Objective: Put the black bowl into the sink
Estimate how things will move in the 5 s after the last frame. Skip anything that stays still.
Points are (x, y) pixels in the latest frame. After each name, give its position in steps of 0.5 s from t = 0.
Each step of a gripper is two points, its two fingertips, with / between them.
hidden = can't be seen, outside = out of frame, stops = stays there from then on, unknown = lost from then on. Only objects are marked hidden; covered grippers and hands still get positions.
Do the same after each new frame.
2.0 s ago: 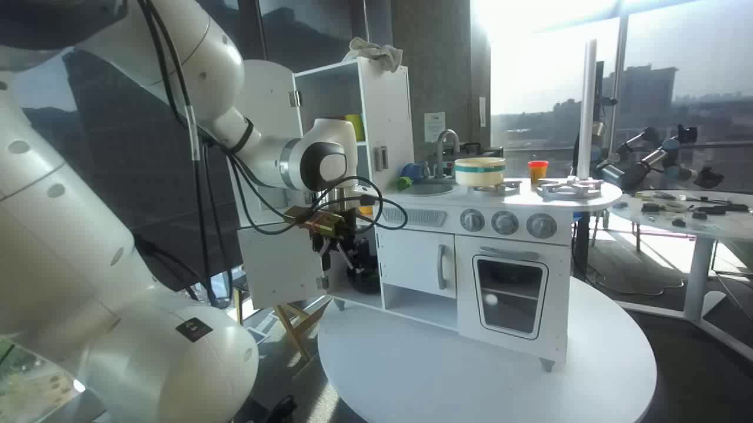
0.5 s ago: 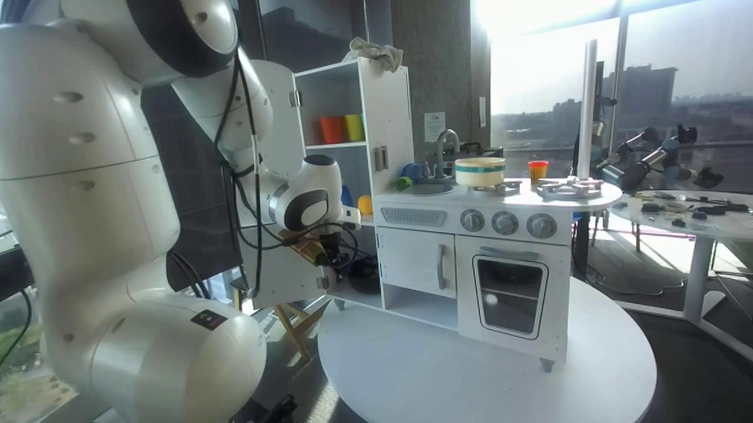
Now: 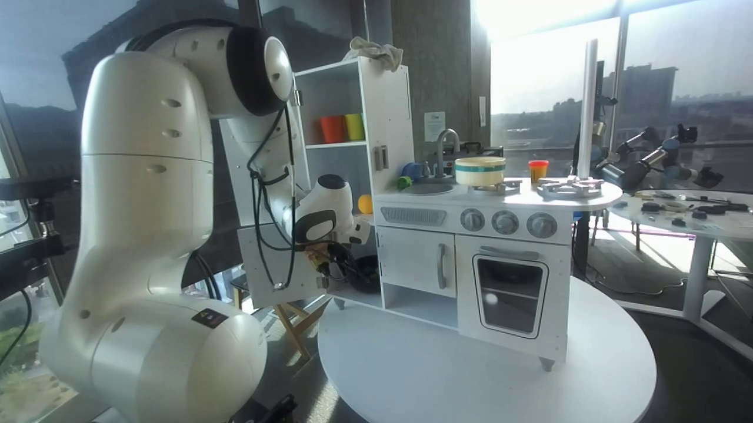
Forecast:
black bowl: (367, 275) (367, 275) (367, 275) (367, 275) (358, 274) (346, 276) (334, 284) (322, 292) (310, 298) (302, 294) (304, 270)
gripper: (347, 281)/(333, 262) (355, 292)/(344, 272) (363, 293)/(355, 273) (368, 293)/(360, 275) (354, 294)/(350, 286) (351, 291)/(349, 289) (344, 294)/(343, 292) (330, 303)/(329, 301) (311, 310)/(311, 308) (302, 309)/(302, 307) (302, 287)/(303, 284)

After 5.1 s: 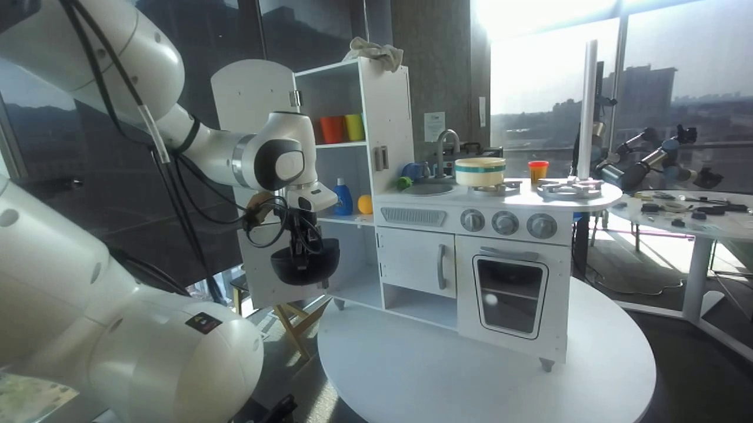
black bowl: (305, 262) (317, 227) (337, 179) (365, 153) (394, 145) (414, 147) (426, 158) (419, 176) (426, 177) (424, 176) (413, 177)
gripper: (305, 277)/(305, 274) (314, 247)/(314, 244) (334, 198)/(335, 195) (366, 169)/(366, 165) (394, 163)/(394, 160) (415, 164)/(415, 162) (428, 172)/(428, 170) (420, 183)/(420, 182) (421, 186)/(418, 180) (415, 187)/(409, 177) (397, 181)/(386, 172)

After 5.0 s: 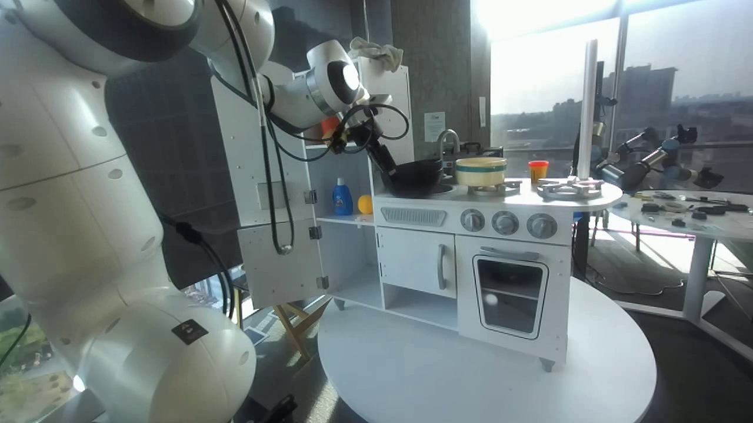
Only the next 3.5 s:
gripper: (397, 181)/(386, 172) (411, 185)/(397, 176) (418, 169)/(401, 161) (424, 183)/(407, 172) (417, 177)/(399, 167) (415, 174)/(398, 164) (405, 164)/(390, 153) (392, 167)/(379, 157)

